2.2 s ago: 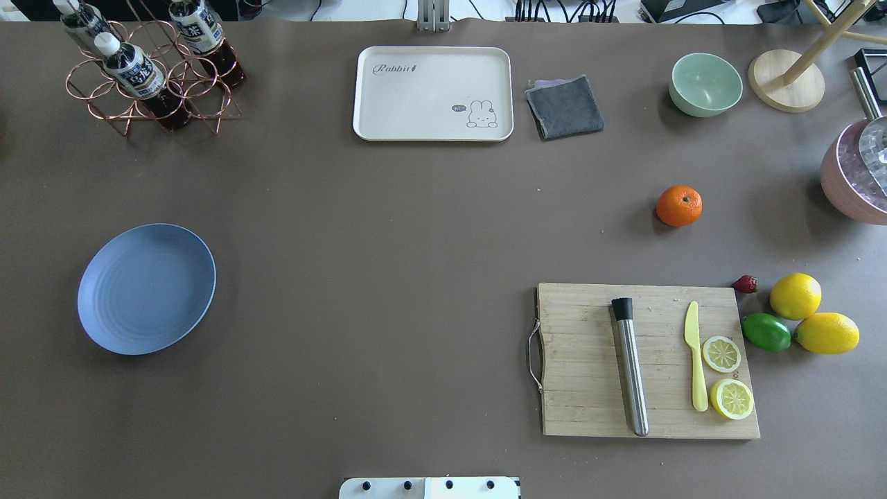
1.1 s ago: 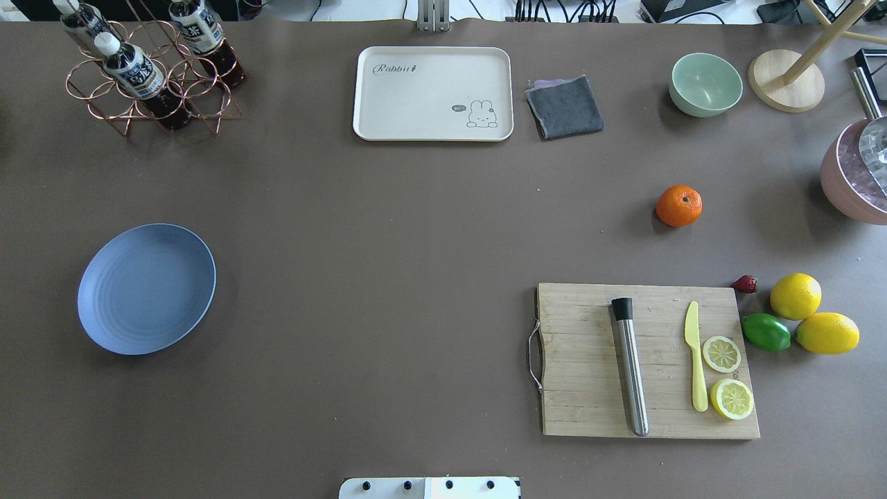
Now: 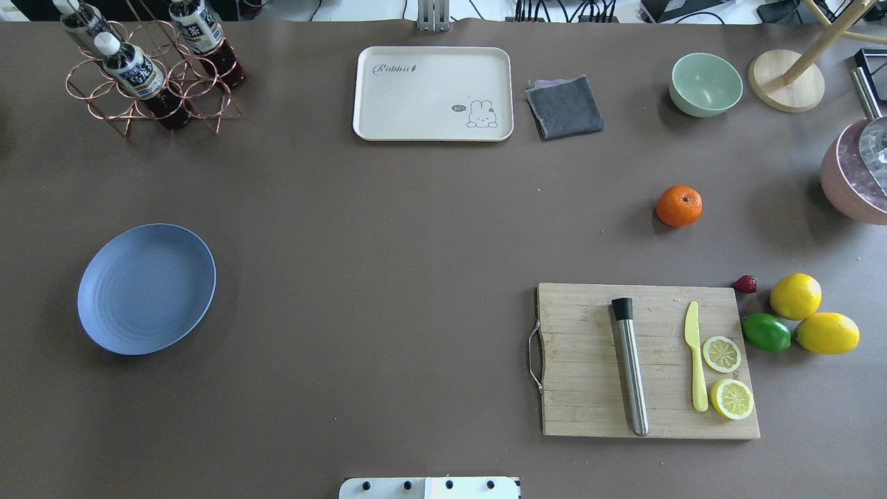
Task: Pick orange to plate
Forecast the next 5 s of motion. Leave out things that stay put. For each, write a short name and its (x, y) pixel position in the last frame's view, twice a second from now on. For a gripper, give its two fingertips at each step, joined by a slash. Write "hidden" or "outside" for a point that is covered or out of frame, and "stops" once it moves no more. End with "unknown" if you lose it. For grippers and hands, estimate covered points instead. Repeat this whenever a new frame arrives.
blue plate: (147, 288) (147, 288) (147, 288) (149, 290) (162, 284) (261, 238) (388, 211) (413, 220) (435, 229) stops
robot's left gripper: outside outside (48, 257)/(84, 263) (76, 276)/(103, 281) (101, 277)/(102, 277) (198, 230)/(199, 230) (343, 220)/(344, 219) (370, 227)/(372, 226) (355, 225)/(375, 223) (241, 178)/(285, 173) (42, 117)/(88, 122)
robot's right gripper: outside outside (872, 213)/outside (866, 213)/outside (865, 212)/outside (865, 212)/outside (864, 212)/outside (863, 210)/outside (853, 201)/outside (792, 159)/(842, 161) (704, 148)/(754, 150)

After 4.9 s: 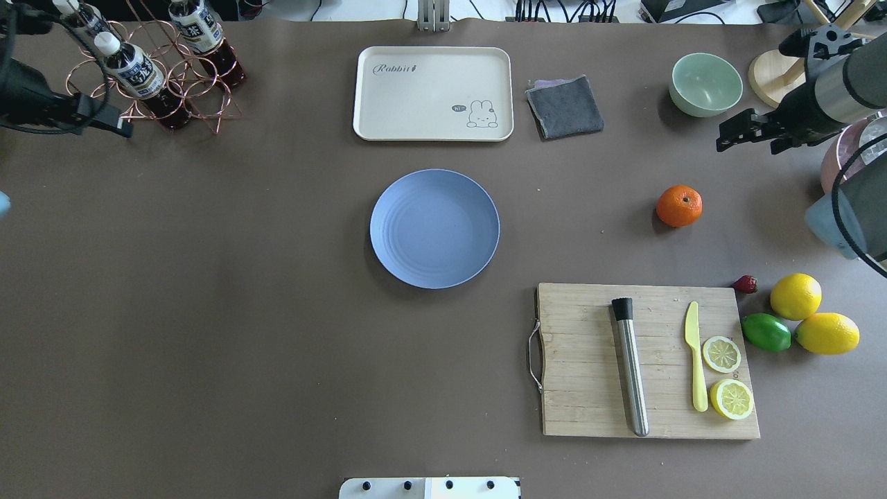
orange: (679, 205) (679, 205) (679, 205) (679, 205) (677, 205) (672, 203) (608, 183) (506, 188) (442, 205) (434, 222) (437, 226)
robot's left gripper: (82, 129)/(128, 133) outside outside outside outside outside outside outside outside outside outside
robot's right gripper: (718, 147)/(769, 149) (672, 160)/(722, 161) (660, 184)/(708, 183) (656, 200)/(704, 200) (652, 208)/(697, 207) (650, 208)/(689, 207) (584, 179)/(624, 184) (479, 186)/(518, 198) (413, 205)/(451, 218) (411, 222)/(448, 233) (419, 226)/(458, 235)

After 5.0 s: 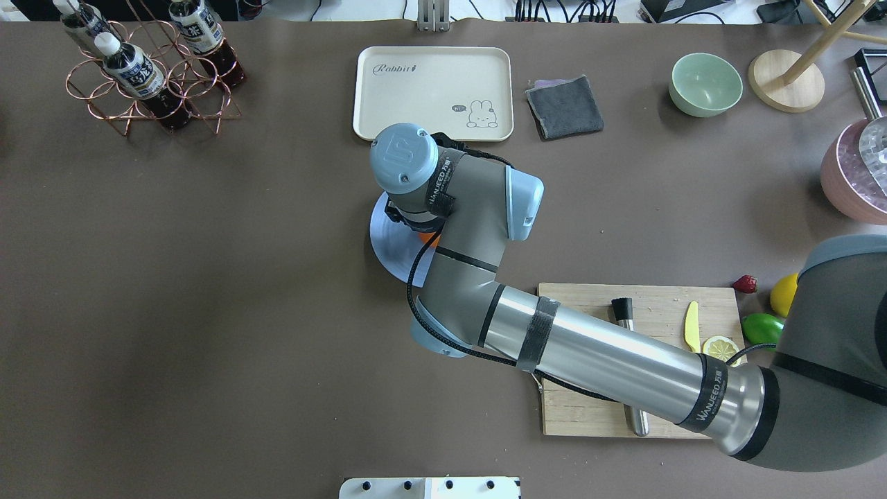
robot's right gripper: (418, 226)/(459, 235) (424, 181)/(475, 191) (584, 124)/(638, 127) (796, 128)/(851, 117) outside outside stops

